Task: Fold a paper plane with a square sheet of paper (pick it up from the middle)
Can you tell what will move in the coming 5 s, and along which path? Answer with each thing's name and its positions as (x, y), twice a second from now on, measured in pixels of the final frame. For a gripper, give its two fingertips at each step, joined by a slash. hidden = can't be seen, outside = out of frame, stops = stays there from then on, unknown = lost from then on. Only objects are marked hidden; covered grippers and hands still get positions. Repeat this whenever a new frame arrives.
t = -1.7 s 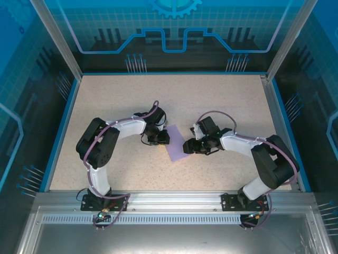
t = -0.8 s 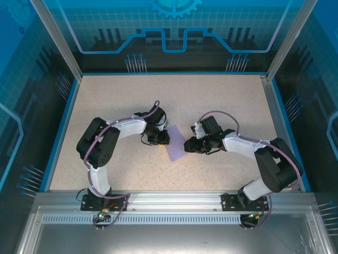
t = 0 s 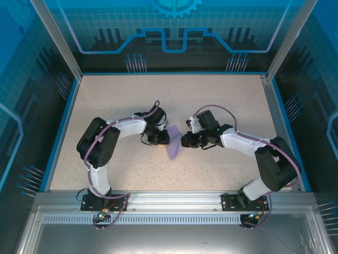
robot's right gripper: (181, 144)/(182, 144) (182, 148)/(183, 148) (177, 147)/(178, 147) (173, 144)/(173, 145) (172, 146)/(173, 146) (173, 147)/(174, 147) (171, 146)/(175, 147) (170, 146)/(175, 147) (172, 146)/(175, 147) stops

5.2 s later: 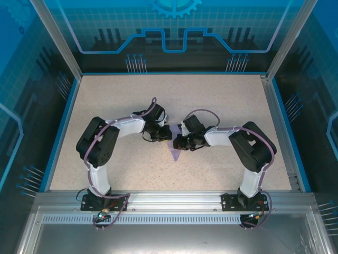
robot's left gripper: (169, 140)/(171, 139) (168, 142)/(170, 141) (168, 142)/(170, 142) (169, 142)/(170, 142) (169, 142)/(171, 142) (169, 142)/(171, 142) (170, 143)/(171, 142) (171, 143)/(173, 143) (173, 145)/(174, 145) (173, 146)/(174, 146) (172, 148)/(173, 148)

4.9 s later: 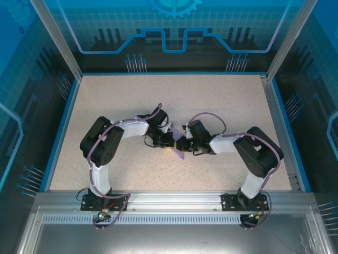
robot's right gripper: (177, 146)/(178, 146) (181, 148)/(182, 148) (181, 151)/(182, 151) (179, 155)/(180, 155) (180, 158)/(180, 158) (180, 159)/(181, 159) (181, 162)/(182, 161) (183, 155)/(184, 155) (180, 145)/(181, 145) (182, 142)/(182, 142) (185, 139)/(185, 139)

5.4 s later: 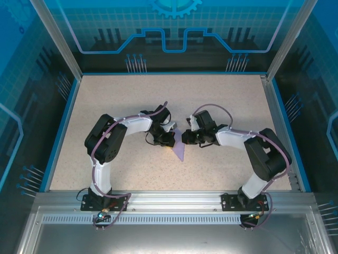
robot's right gripper: (182, 140)/(183, 140) (179, 158)/(179, 158) (182, 162)/(182, 162) (180, 149)/(180, 149) (183, 153)/(184, 153) (185, 140)/(188, 141) (181, 139)/(185, 140) (180, 140)/(182, 140) (182, 145)/(183, 145) (180, 145)/(181, 145) (177, 143)/(179, 143)

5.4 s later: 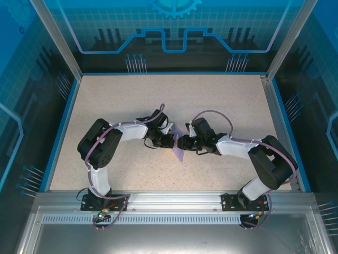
robot's right gripper: (178, 144)/(181, 145) (179, 144)/(182, 144) (182, 145)/(187, 146) (181, 145)/(184, 145) (181, 144)/(181, 144) (178, 144)/(178, 144) (176, 145)/(176, 145) (175, 145)/(176, 145) (175, 145)/(175, 145) stops

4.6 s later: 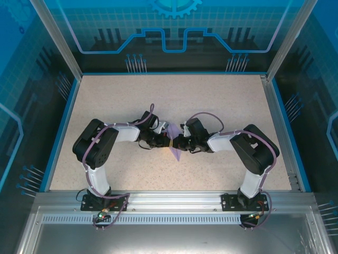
robot's left gripper: (169, 146)/(169, 146) (169, 145)/(169, 145) (167, 144)/(167, 144) (164, 141)/(167, 140) (162, 141)/(168, 140) (164, 139)/(168, 138) (163, 141)/(165, 140) stops
robot's right gripper: (172, 145)/(173, 145) (172, 146)/(172, 146) (171, 145)/(172, 146) (171, 145)/(172, 146) (169, 145)/(172, 146) (168, 145)/(171, 146) (170, 145)/(171, 146) (171, 146)/(171, 146) (172, 146)/(172, 146) (173, 152)/(175, 152) (173, 153)/(175, 153)

